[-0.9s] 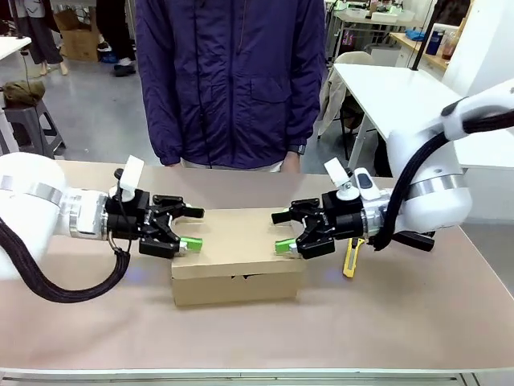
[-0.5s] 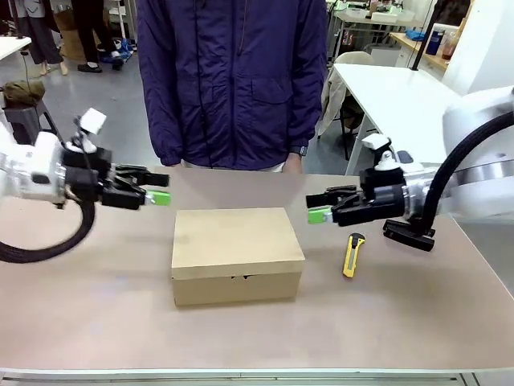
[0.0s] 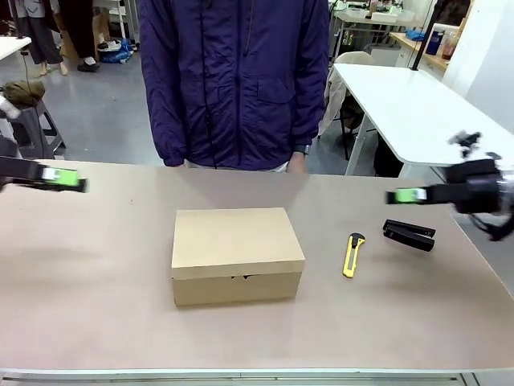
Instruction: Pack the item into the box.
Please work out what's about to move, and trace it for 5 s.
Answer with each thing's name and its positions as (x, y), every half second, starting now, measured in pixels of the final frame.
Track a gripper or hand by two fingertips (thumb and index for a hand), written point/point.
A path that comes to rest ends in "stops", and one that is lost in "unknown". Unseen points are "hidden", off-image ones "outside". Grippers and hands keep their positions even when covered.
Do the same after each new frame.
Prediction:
brown cardboard box: (237, 256) (237, 256) (237, 256) (237, 256) (237, 248) (237, 234) (238, 221) (248, 221) (254, 223) stops
hand on the left: outside (200, 179)/(194, 190) (205, 178)/(199, 189) (208, 175)/(202, 187) (214, 164)/(210, 176) (224, 150)/(222, 161) (234, 136)/(234, 145) (202, 157)/(208, 179) (194, 179)/(195, 201) (218, 186)/(210, 193) (218, 187)/(213, 192)
hand on the right: (288, 177)/(292, 189) (290, 178)/(295, 190) (296, 179)/(301, 191) (298, 176)/(303, 189) (296, 174)/(301, 191) (293, 172)/(298, 198) (290, 171)/(296, 205) (309, 170)/(303, 200) (304, 178)/(301, 198) (274, 193)/(289, 204) (272, 195)/(287, 205)
robot's left gripper: (75, 181)/(84, 186) outside outside stops
robot's right gripper: (388, 200)/(400, 196) (469, 230)/(482, 216) stops

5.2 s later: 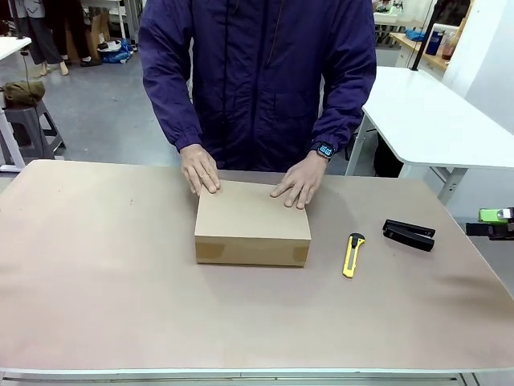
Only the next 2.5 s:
hand on the left: (218, 187)/(214, 191) (230, 184)/(226, 193) (229, 182)/(226, 192) (226, 162)/(222, 168) (204, 165)/(200, 175) outside
hand on the right: (271, 195)/(287, 205) (271, 184)/(272, 198) (270, 185)/(273, 198) (273, 167)/(277, 176) (282, 164)/(286, 173) (289, 178)/(294, 190)

